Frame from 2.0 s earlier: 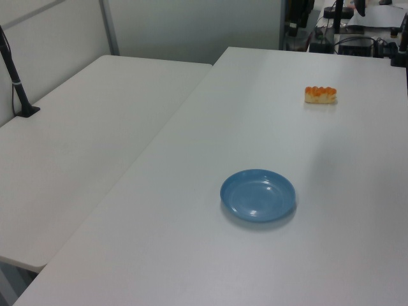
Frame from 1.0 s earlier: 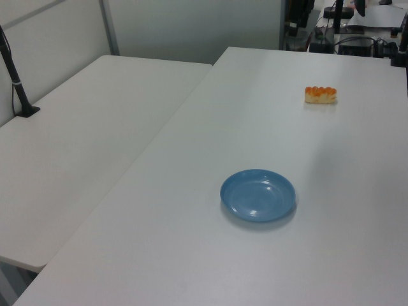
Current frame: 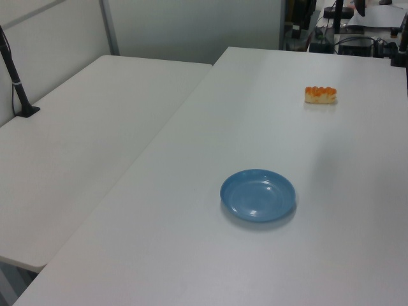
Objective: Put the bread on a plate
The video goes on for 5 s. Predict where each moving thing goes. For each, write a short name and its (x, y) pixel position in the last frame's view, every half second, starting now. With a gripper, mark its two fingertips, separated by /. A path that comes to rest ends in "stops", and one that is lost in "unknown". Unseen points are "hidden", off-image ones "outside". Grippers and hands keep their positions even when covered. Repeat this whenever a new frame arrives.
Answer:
bread with orange topping: (321, 95) (321, 95) (321, 95) (321, 95) (321, 95) (321, 95) (321, 95) (320, 95) (319, 95) (308, 84) (286, 82)
gripper: (304, 31)/(295, 40) (305, 29)/(296, 38) (317, 25)/(311, 34) (333, 32)/(328, 43) (329, 62)/(324, 74) (333, 71)/(327, 83) (331, 80)/(326, 92) (329, 87)/(324, 100) (326, 98)/(323, 105) (317, 89)/(314, 94) (293, 79)/(288, 84)

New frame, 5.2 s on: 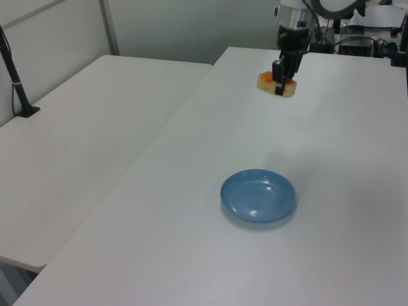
bread with orange topping: (277, 84) (272, 111) (268, 140) (260, 167) (258, 182) (259, 193) stops
gripper: (286, 91)/(279, 95) (282, 117)/(275, 123) (279, 145)/(272, 153) (270, 175)/(262, 183) (269, 187)/(258, 197) (271, 179)/(252, 196) (281, 110)/(263, 125) (301, 33)/(290, 45) (309, 18)/(300, 29) (304, 26)/(293, 36) (305, 31)/(293, 41)

